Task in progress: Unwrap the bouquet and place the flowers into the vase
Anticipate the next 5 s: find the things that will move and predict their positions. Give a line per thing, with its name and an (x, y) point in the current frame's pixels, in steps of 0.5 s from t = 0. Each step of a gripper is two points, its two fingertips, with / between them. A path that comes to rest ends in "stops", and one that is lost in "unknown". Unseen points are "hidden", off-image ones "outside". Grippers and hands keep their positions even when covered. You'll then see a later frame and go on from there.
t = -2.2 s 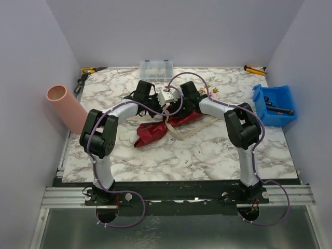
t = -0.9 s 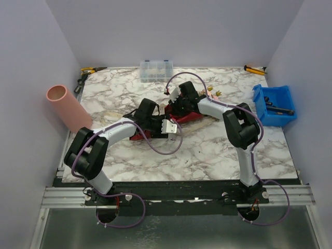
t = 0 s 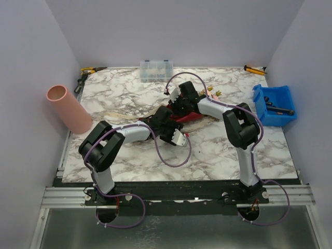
cream ribbon: (163, 119) (163, 119) (163, 119) (163, 118) (163, 118) (164, 120) (167, 122) stops
robot's left gripper: (177, 128)/(174, 137) (179, 124)/(175, 134) (181, 124)/(177, 134) (182, 127)/(178, 138) (179, 130)/(179, 130) (187, 123)/(187, 123) (184, 122)/(184, 127) (165, 128)/(165, 129) (162, 122)/(163, 126) (161, 109)/(164, 117) (163, 108)/(163, 108)

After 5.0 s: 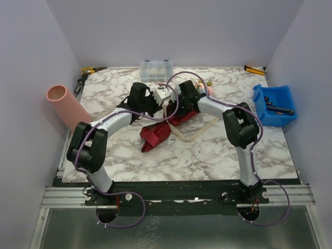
robot's left gripper: (163, 108)/(163, 108) (159, 103)/(159, 103) (153, 102)/(159, 111) (176, 128)/(174, 138) (179, 126)/(176, 136) (182, 121)/(179, 130) (186, 124)/(186, 124) (186, 123)/(182, 133) (181, 130)/(181, 130) (190, 121)/(189, 128) (174, 113)/(174, 117)

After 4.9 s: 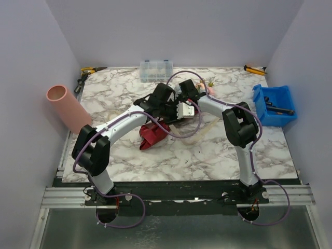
robot's left gripper: (180, 117)/(180, 123) (167, 117)/(168, 120) (168, 120)/(170, 123) (169, 121)/(169, 121) (170, 118)/(170, 119) (173, 113)/(174, 114) (170, 119)/(171, 121) (168, 120)/(170, 121) (167, 120)/(169, 123) (169, 119)/(169, 119) (170, 118)/(171, 120)

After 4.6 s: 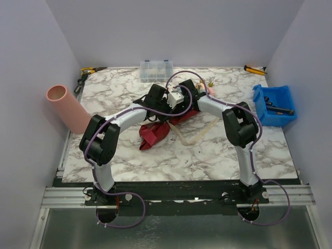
robot's left gripper: (171, 118)/(171, 118) (168, 119)/(170, 121) (167, 120)/(169, 123) (169, 121)/(169, 121) (168, 120)/(168, 120) (169, 109)/(169, 110) (167, 117)/(169, 120) (167, 120)/(169, 122) (168, 118)/(170, 120) stops

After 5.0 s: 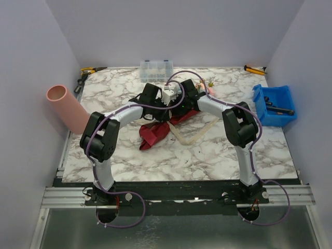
robot's left gripper: (170, 119)/(170, 119) (171, 112)/(173, 113) (168, 117)/(171, 120) (167, 117)/(171, 121) (167, 120)/(169, 122) (171, 117)/(171, 117) (168, 116)/(171, 119) (167, 120)/(170, 122) (169, 120)/(169, 120) (173, 111)/(173, 111) (166, 119)/(168, 125)

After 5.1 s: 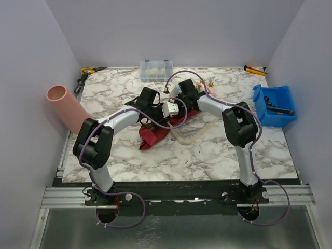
robot's left gripper: (166, 120)/(167, 125) (168, 118)/(168, 123) (168, 117)/(169, 121) (168, 120)/(168, 120) (171, 116)/(171, 116) (169, 112)/(171, 118) (168, 120)/(168, 120) (168, 120)/(168, 120) (168, 114)/(168, 114) (168, 106)/(170, 109) (162, 114)/(164, 118)

